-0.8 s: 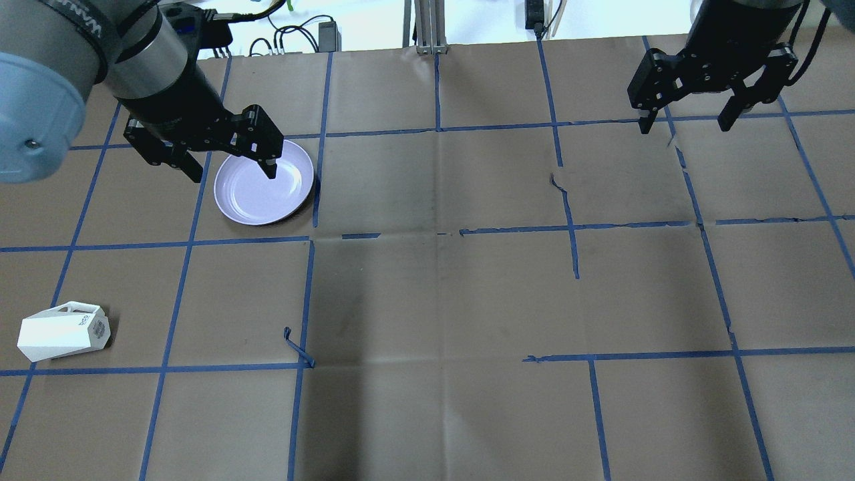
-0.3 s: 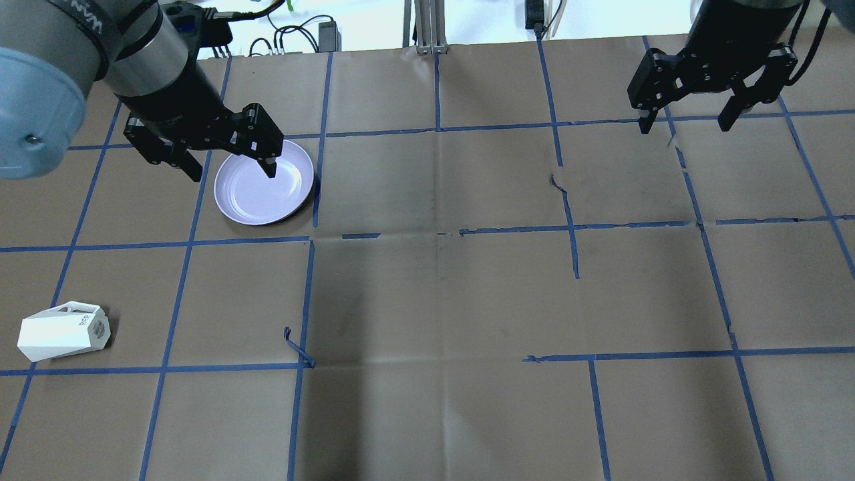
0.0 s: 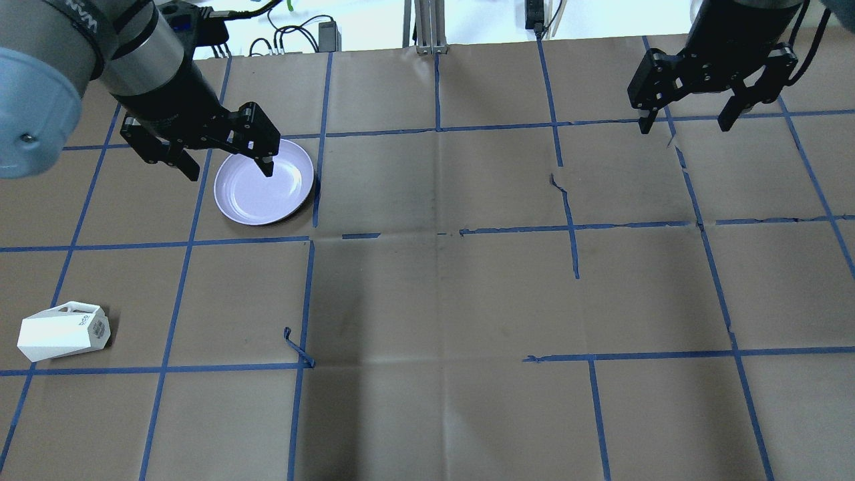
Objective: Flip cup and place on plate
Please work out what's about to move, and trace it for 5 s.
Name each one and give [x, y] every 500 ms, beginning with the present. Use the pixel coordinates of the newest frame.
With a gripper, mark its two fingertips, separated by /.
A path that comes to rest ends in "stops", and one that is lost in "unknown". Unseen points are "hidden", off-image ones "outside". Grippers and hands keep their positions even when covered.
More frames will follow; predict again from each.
white faceted cup: [64, 331] [64, 331] [64, 331] [64, 331] [64, 331] [64, 331] [64, 331] [64, 331] [58, 310] [51, 285] [65, 246]
robot's left gripper: [199, 174]/[266, 170] [119, 176]/[187, 164] [17, 192]/[81, 185] outside outside [1, 327]/[6, 317] [27, 339]/[19, 331] [35, 338]/[25, 331] [40, 331]/[38, 330] [29, 300]/[29, 300] [44, 244]/[44, 244]

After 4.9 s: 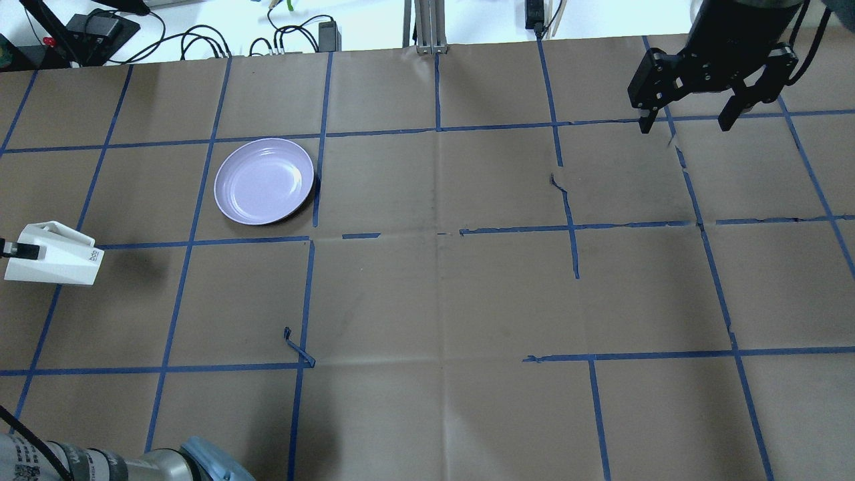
white faceted cup: [55, 255] [109, 205] [168, 168] [214, 159] [240, 163] [254, 170] [262, 181] stops
robot's left gripper: [37, 255]/[37, 255] [95, 193]/[96, 192] [173, 155]/[175, 155] [228, 149]/[230, 150] [252, 154]/[254, 155] [269, 165]/[271, 166] [266, 171]/[278, 175] [241, 154]/[282, 168] [222, 149]/[276, 160] [217, 155]/[280, 157] [219, 158]/[282, 160]

